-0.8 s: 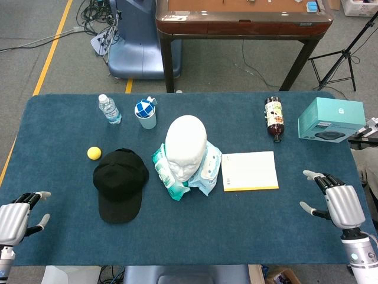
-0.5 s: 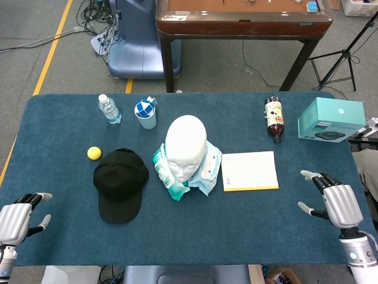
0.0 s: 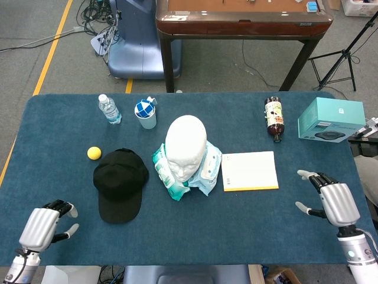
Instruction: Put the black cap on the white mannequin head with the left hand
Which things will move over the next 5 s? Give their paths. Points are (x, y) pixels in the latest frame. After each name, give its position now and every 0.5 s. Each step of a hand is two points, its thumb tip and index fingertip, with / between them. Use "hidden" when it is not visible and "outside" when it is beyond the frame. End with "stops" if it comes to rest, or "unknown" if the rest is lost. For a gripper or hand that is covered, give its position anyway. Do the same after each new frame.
black cap: (120, 185) (120, 185) (120, 185) (120, 185) (120, 185) (120, 185) (122, 180) (122, 173) (121, 168) (121, 164) (119, 162)
left hand: (78, 225)/(76, 216) (106, 235)/(100, 228) (114, 231)/(108, 226) (116, 229)/(111, 223) (117, 226)/(112, 220) (117, 223)/(110, 217) (116, 215)/(113, 202) (116, 207)/(112, 194) (114, 201)/(110, 191) (111, 196)/(110, 189) (110, 192)/(109, 187)
right hand: (296, 202)/(298, 172) (297, 199)/(299, 167) (297, 197)/(298, 166) (297, 197)/(299, 166) (297, 197)/(299, 166) (297, 197)/(298, 166) (297, 197)/(298, 166) (297, 197)/(299, 166) stops

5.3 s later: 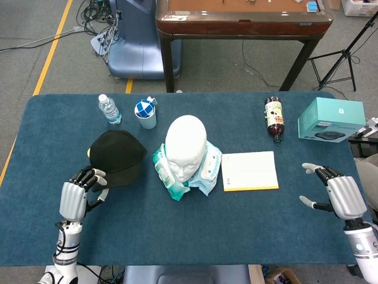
black cap: (117, 160) (115, 151) (126, 138) (144, 116) (167, 112) (182, 134) (184, 152) stops
left hand: (108, 188)/(106, 184) (105, 172)/(103, 169) (116, 162)/(114, 158) (136, 142)/(135, 137) (162, 137)/(161, 132) (177, 165)/(178, 159) (179, 190)/(181, 183) (168, 198)/(176, 183) (139, 203)/(150, 173) (97, 208)/(101, 173) (61, 225)/(60, 196)

